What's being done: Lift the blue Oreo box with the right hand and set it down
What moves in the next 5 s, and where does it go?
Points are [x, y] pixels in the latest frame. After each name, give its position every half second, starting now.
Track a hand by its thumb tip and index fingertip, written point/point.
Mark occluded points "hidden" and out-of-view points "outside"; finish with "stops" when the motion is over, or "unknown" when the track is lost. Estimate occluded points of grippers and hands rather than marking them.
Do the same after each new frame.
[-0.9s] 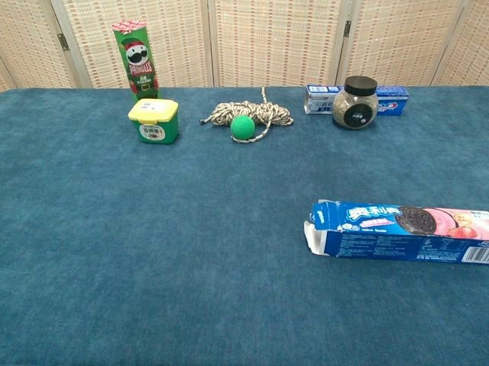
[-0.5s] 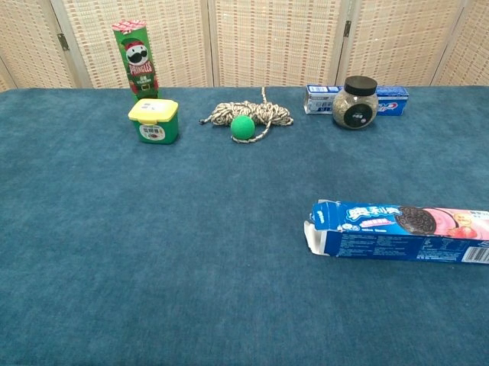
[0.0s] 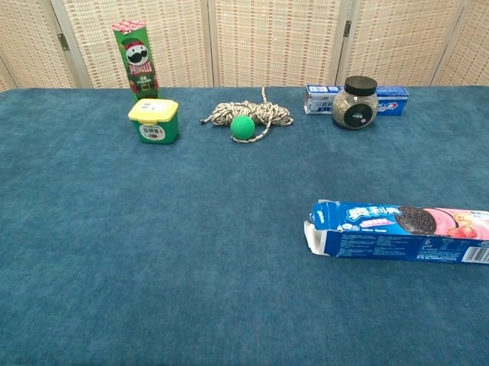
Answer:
blue and pink Oreo box: [407, 232] [407, 231] [403, 225] [407, 211] [422, 167] [440, 112] [454, 73] [429, 83] [417, 147] [407, 188] [406, 194]
blue cookie packet with cookie picture: hidden hidden hidden hidden hidden [356, 147] [373, 157] [389, 163] hidden [382, 162] [382, 162]
black right robot hand: outside [487, 234]/[459, 157] [487, 239]/[445, 166] [487, 215]/[437, 146] [487, 153]/[446, 83] outside outside outside [487, 168]/[481, 85] [487, 183]/[467, 109] outside

